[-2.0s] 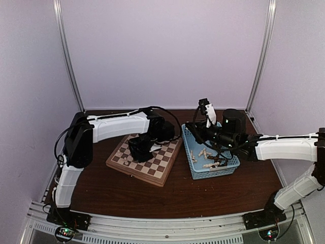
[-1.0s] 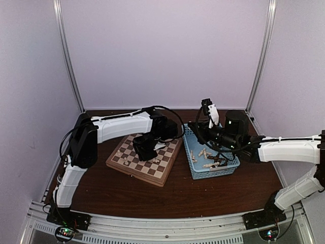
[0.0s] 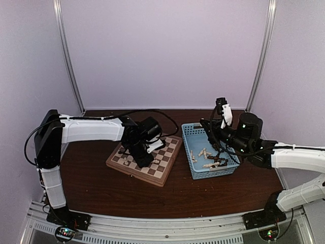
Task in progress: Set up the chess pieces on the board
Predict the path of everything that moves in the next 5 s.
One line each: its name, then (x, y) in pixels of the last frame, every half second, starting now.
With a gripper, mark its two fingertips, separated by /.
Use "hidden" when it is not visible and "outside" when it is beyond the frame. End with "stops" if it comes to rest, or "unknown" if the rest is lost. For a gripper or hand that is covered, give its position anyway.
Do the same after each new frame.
tall white chess piece: (155, 161) (155, 161) (155, 161) (154, 159) (152, 152) (150, 146) hidden hidden (144, 161) hidden (153, 163)
robot's left gripper: (143, 159)/(147, 166) (148, 156)/(152, 162) (155, 158)/(157, 163) (152, 161)/(153, 164) (151, 159)/(152, 161) (147, 148)/(149, 150) (145, 153)/(147, 154) (144, 158)/(146, 160) (143, 162)/(145, 164) (147, 152)/(151, 155) (145, 156)/(149, 161)
robot's right gripper: (201, 121)/(202, 121) (207, 122)/(208, 122) (207, 122)/(209, 122) (208, 122)/(210, 121) (208, 121)/(210, 121) (209, 121)/(210, 121) (207, 123)/(208, 123) (206, 124)/(208, 124) (205, 126)/(206, 125) (205, 124)/(207, 124) (208, 123)/(210, 122)

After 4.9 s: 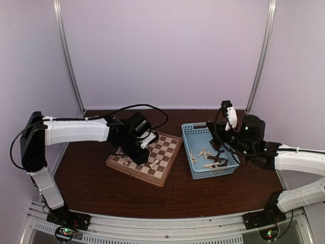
robot's left gripper: (143, 158)/(147, 162) (148, 154)/(154, 159) (151, 156)/(156, 161) (155, 159)/(159, 163) (153, 160)/(156, 163) (153, 158)/(155, 160) (142, 141)/(145, 143) (136, 146)/(138, 147) (139, 152)/(142, 153) (141, 162)/(144, 164) (142, 161)/(144, 163)

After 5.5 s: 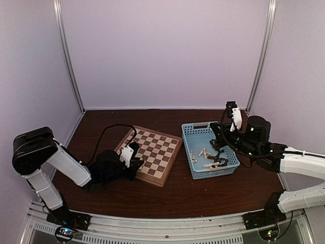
white pawn: hidden hidden hidden hidden (181, 140) (165, 148) hidden hidden hidden (151, 169) hidden
robot's left gripper: (141, 159)/(143, 161) (140, 159)/(143, 161) (139, 160)/(143, 163) (137, 156)/(145, 162) (135, 136)/(145, 144) (125, 135)/(139, 141) (117, 138)/(131, 143) (115, 140)/(130, 146) (114, 142)/(129, 147) (115, 145)/(130, 151) (131, 150)/(144, 158)
robot's right gripper: (211, 125)/(213, 124) (211, 125)/(213, 124) (211, 125)/(213, 124) (209, 126)/(211, 126) (186, 133)/(187, 132) (162, 144)/(163, 143) (153, 154)/(155, 153) (153, 165)/(155, 164) (152, 167)/(155, 166) (152, 167)/(157, 164) (177, 132)/(184, 130)

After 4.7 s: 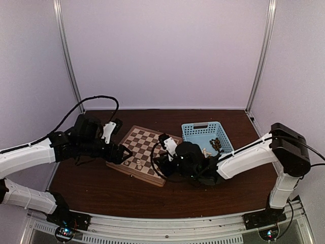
white pawn: (151, 170) hidden hidden hidden (151, 171) hidden hidden (121, 151) (125, 155) stops
robot's left gripper: (118, 148)/(132, 154) (141, 153)/(154, 162) (152, 161)/(161, 168) (152, 165)/(159, 170) (154, 168)/(156, 169) (142, 145)/(144, 146) (117, 144)/(119, 145) (123, 149)/(125, 150) (125, 152)/(126, 152) stops
robot's right gripper: (154, 159)/(161, 155) (189, 129)/(196, 126) (196, 138)/(203, 135) stops

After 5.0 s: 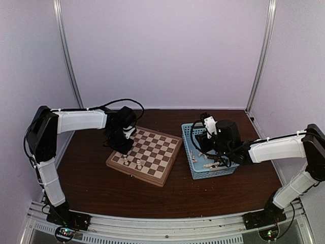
tall white chess piece: (192, 156) (192, 156) (192, 156) (192, 156) (192, 156) (193, 156) (194, 156) (195, 157) (194, 156) (195, 157) (197, 151)
robot's left gripper: (124, 152)/(126, 153) (123, 153)/(127, 155) (122, 138)/(128, 140) (124, 129)/(131, 131) (120, 126)/(127, 130) (121, 126)/(128, 130) (121, 125)/(127, 129) (121, 125)/(128, 129) (122, 127)/(129, 131) stops
robot's right gripper: (196, 136)/(203, 133) (196, 136)/(203, 133) (197, 135)/(204, 133) (199, 137)/(205, 137) (193, 146)/(197, 146) (192, 149)/(195, 149) (192, 151)/(195, 151) (197, 149)/(201, 148) (192, 151)/(198, 151) (193, 153)/(198, 154) (196, 147)/(198, 148)

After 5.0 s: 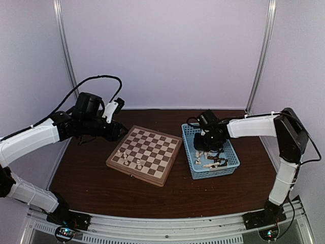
tall white chess piece: (198, 152) (196, 140) (194, 129) (190, 123) (188, 125) (187, 126) (171, 130) (141, 131) (124, 131) (121, 134) (121, 136)
robot's left gripper: (121, 128)/(128, 132) (125, 127)/(134, 132) (164, 134)/(173, 142) (182, 132)/(187, 136) (186, 129)/(188, 131) (187, 132)/(188, 132) (175, 138)/(176, 139) (133, 130)/(135, 131) (121, 137)/(123, 137) (120, 139)/(121, 139) (120, 139)/(121, 140)
robot's right gripper: (196, 147)/(198, 148) (201, 140)/(203, 140) (193, 120)/(194, 120) (190, 115)/(190, 115) (187, 118)/(187, 119) (187, 117)/(187, 117) (192, 123)/(193, 122) (171, 152)/(172, 151) (158, 170)/(159, 168) (150, 169)/(152, 168) (153, 171)/(157, 169)

